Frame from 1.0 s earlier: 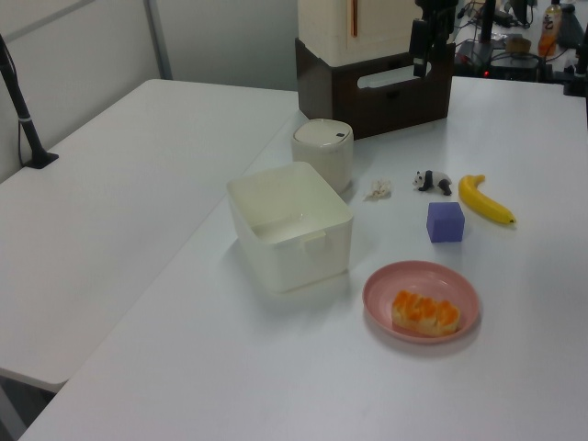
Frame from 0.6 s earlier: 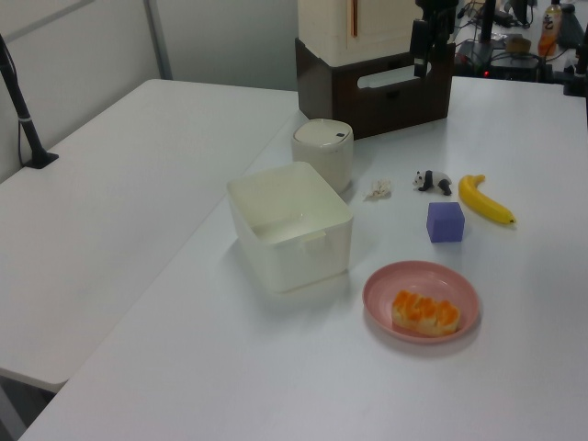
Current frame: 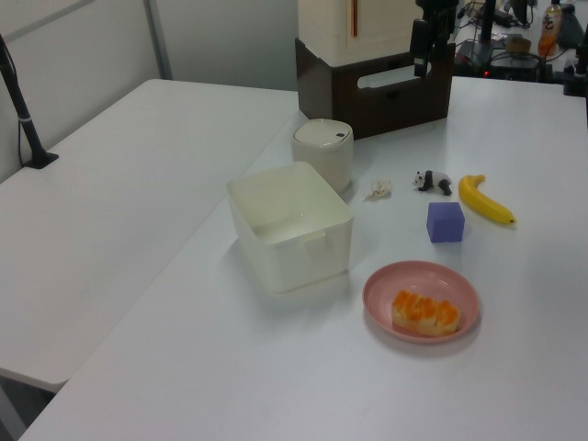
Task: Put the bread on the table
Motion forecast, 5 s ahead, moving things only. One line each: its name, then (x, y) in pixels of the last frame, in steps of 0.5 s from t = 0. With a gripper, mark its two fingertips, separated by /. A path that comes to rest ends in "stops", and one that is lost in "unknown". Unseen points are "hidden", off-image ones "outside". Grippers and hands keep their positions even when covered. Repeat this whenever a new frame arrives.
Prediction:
bread with orange topping: (425, 313) (425, 313) (425, 313) (425, 313) (425, 313) (425, 313) (425, 313) (425, 313) (425, 313) (423, 302) (421, 230)
gripper: (439, 62)/(421, 78) (438, 63)/(421, 78) (422, 87)/(413, 107) (439, 128)/(443, 152) (449, 175)/(456, 202) (445, 237)/(445, 269) (433, 279)/(427, 313) (430, 296)/(423, 328) (427, 303)/(422, 324) (424, 298)/(421, 310) (420, 226)/(417, 237)

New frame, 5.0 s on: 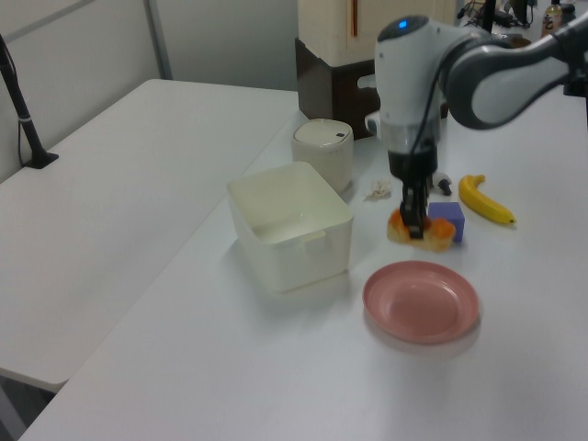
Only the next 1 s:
bread with orange topping: (421, 230) (412, 167) (394, 189)
gripper: (420, 225)/(417, 236) (413, 162)/(408, 172) (410, 142)/(400, 162)

